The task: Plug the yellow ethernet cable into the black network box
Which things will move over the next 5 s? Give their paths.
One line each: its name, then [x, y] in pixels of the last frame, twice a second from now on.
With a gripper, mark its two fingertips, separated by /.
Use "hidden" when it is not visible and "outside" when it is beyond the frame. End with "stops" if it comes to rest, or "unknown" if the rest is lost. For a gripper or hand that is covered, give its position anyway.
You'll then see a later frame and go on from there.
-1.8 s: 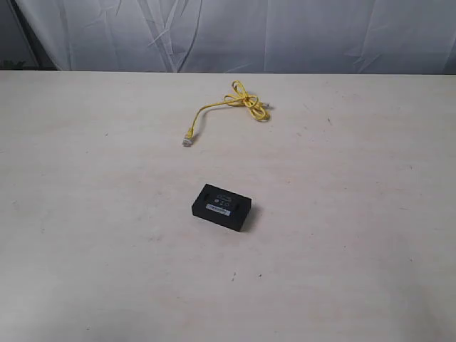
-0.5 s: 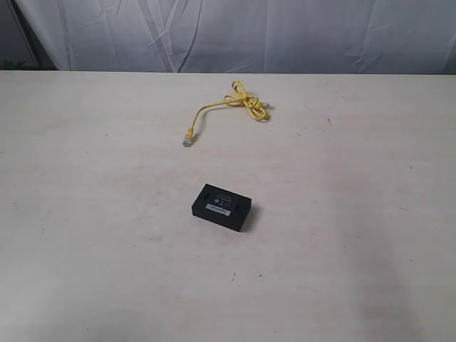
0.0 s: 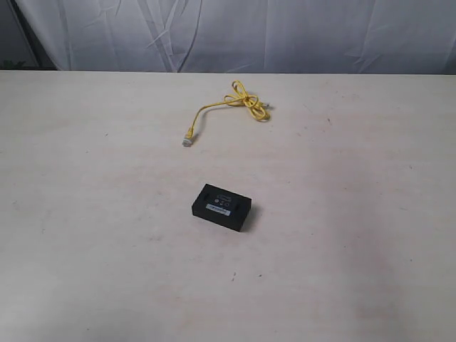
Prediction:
yellow ethernet cable: [235, 106] [235, 106] [235, 106] [235, 106] [235, 106] [249, 101] [284, 88] [318, 74] [376, 104] [424, 120] [407, 162]
robot's right gripper: outside [322, 45]/[322, 45] [264, 75]/[270, 72] [246, 102]/[270, 92] [247, 111]/[271, 102] [255, 113]/[264, 109] [290, 49]/[299, 45] [357, 61]/[367, 55] [408, 114]/[420, 107] outside [408, 129]/[415, 116]

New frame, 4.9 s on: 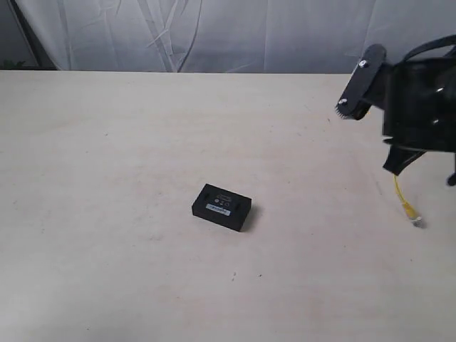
yellow ethernet cable: [417, 157] [366, 183] [339, 197] [346, 195] [346, 195] [346, 195] [345, 195] [345, 194] [346, 192] [357, 193] [374, 203]
robot's right gripper: [433, 115]/[441, 102] [334, 180]/[341, 170] [321, 213]/[335, 202] [286, 219]/[328, 191] [345, 174]/[384, 183] [329, 159]/[373, 182] [321, 152]/[364, 173] [325, 160]/[367, 181] [329, 171]/[352, 182] [339, 159]/[342, 159] [342, 185]/[344, 184]

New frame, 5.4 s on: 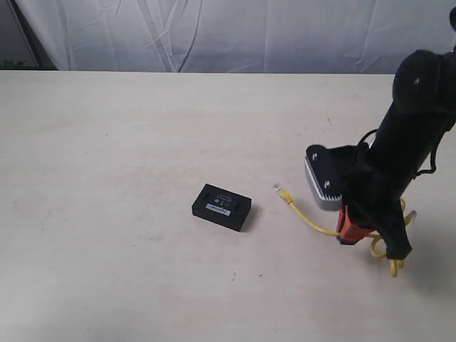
yellow ethernet cable: [363, 230] [366, 245] [366, 245] [366, 245] [366, 245] [367, 240] [372, 216] [370, 205] [366, 202] stops
robot's left gripper: outside outside outside outside outside outside outside outside outside [104, 181]/[104, 181] [186, 226]/[186, 226]
robot's right gripper: [347, 244]/[345, 242] [361, 273]/[338, 231] [299, 192]/[308, 174] [278, 207]/[298, 185] [279, 226]/[296, 205] [283, 225]/[291, 215] [301, 209]/[302, 202] [296, 203]/[296, 196] [290, 211]/[291, 205] [288, 212]/[289, 206] [291, 215]/[292, 209]

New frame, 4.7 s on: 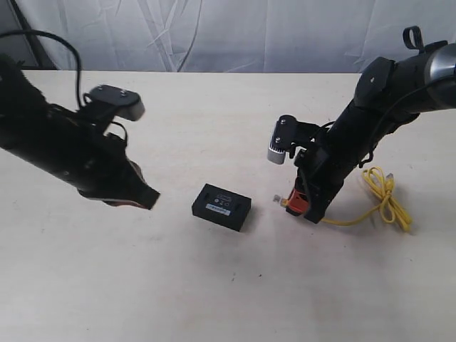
yellow ethernet cable: [366, 202] [366, 203] [367, 203] [367, 203] [366, 203] [368, 202] [369, 202] [366, 208] [365, 219] [360, 226] [353, 229]
robot's left gripper: [145, 200]/[145, 201] [194, 226]/[194, 226] [203, 224]/[203, 224] [201, 213]/[202, 213] [207, 192]/[207, 192] [199, 184]/[199, 184] [191, 181]/[192, 181] [215, 192]/[216, 192] [202, 186]/[203, 186] [213, 178]/[213, 178] [213, 187]/[213, 187]
robot's right gripper: [290, 213]/[291, 207] [291, 215]/[293, 209] [293, 214]/[295, 208] [293, 214]/[295, 208] [291, 217]/[293, 211] [289, 223]/[290, 217] [289, 193]/[291, 187] [309, 211]/[311, 205] [300, 222]/[304, 216] [279, 221]/[284, 215] [275, 220]/[280, 214]

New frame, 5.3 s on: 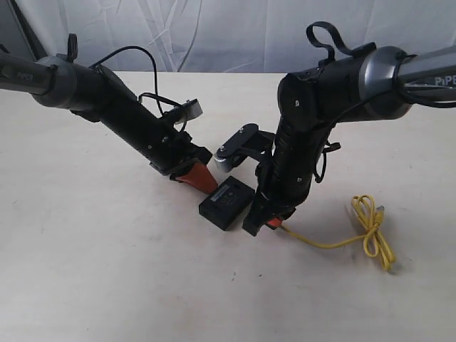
yellow ethernet cable: [349, 230] [345, 230] [341, 231] [338, 230] [336, 229] [336, 229] [333, 226] [330, 222] [332, 220] [329, 213] [320, 205]
black network box: [227, 203] [227, 203] [228, 203] [228, 202] [227, 202] [226, 204] [224, 203] [222, 200] [225, 199] [222, 194] [214, 187]
robot's left gripper: [214, 193]/[214, 193] [215, 195]/[215, 195] [215, 195]/[215, 195] [214, 194]/[214, 194] [214, 193]/[214, 193] [217, 195]/[217, 195] [215, 197]/[215, 197] [212, 195]/[212, 195] [212, 198]/[212, 199] [201, 202]/[201, 202] [170, 174]/[170, 174]
robot's right gripper: [269, 226]/[274, 220] [263, 224]/[268, 218] [259, 228]/[264, 223] [255, 223]/[260, 218] [253, 222]/[257, 216] [253, 224]/[256, 218] [252, 223]/[255, 217] [245, 217]/[249, 211] [250, 219]/[253, 213] [248, 207]/[251, 201] [239, 198]/[242, 192]

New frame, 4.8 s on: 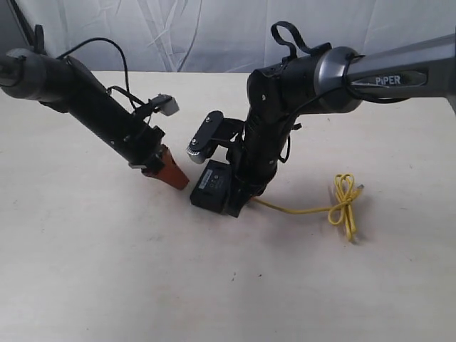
robot's left gripper: [186, 189]/[186, 189] [158, 162]/[158, 163] [131, 128]/[131, 128] [50, 105]/[50, 105] [27, 84]/[27, 84] outside outside outside outside outside outside
robot's right gripper: [241, 200]/[244, 194] [236, 204]/[244, 186] [246, 175]/[259, 152] [357, 122]/[357, 122] outside outside outside outside stops

